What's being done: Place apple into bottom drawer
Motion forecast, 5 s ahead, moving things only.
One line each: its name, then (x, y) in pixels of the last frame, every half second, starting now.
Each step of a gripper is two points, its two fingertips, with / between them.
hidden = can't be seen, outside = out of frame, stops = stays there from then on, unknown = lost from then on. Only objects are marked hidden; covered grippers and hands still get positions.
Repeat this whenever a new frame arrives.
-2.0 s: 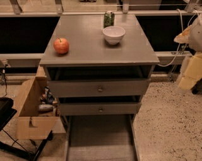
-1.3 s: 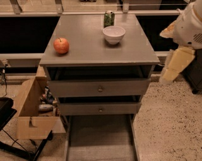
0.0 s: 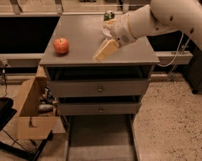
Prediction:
robot gripper: (94, 59)/(103, 24) (80, 51)/(92, 17) (67, 46)/(80, 15) (56, 48)/(70, 21) (50, 51)/(63, 29) (50, 52)/(60, 34) (50, 53)/(57, 40) stops

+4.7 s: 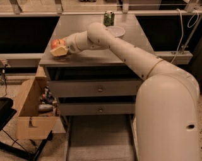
red apple: (59, 46) (59, 46) (59, 46) (59, 46) (58, 46) (58, 46) (56, 47) (55, 47) (54, 47) (58, 37) (61, 27)
robot gripper: (51, 52)/(57, 41) (51, 52)/(57, 41) (51, 52)/(57, 41) (51, 52)/(57, 41) (50, 52)/(57, 40) (49, 53)/(57, 40) (49, 55)/(56, 41) (48, 56)/(55, 42) (49, 55)/(53, 43) (52, 46)/(57, 33) (56, 37)/(61, 23)

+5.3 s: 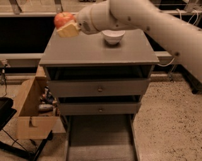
red apple: (65, 22) (64, 34) (65, 71) (95, 104) (98, 110) (98, 114) (99, 119) (98, 126) (97, 128) (95, 133) (95, 136)
robot gripper: (57, 32)/(64, 19) (53, 45)/(62, 30) (53, 81)/(63, 66) (86, 113)/(94, 100) (91, 118)/(98, 105) (92, 122)/(99, 109) (95, 127)/(100, 113) (94, 134)/(98, 120) (93, 136)/(97, 123) (92, 140)/(96, 127) (92, 143)/(95, 130)

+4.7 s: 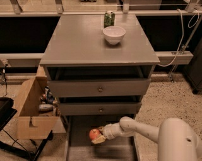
red apple: (95, 134) (95, 136) (95, 138) (95, 140) (95, 140) (95, 140) (95, 140) (95, 141) (94, 144) (98, 152) (104, 158)
robot gripper: (92, 142)/(95, 129) (92, 143)/(95, 131) (93, 145)/(95, 133) (93, 147)/(95, 134) (94, 150)/(95, 133) (94, 151)/(94, 132) (94, 150)/(94, 132) (93, 149)/(94, 133) (92, 150)/(94, 135) (93, 153)/(94, 134) (94, 154)/(95, 132)

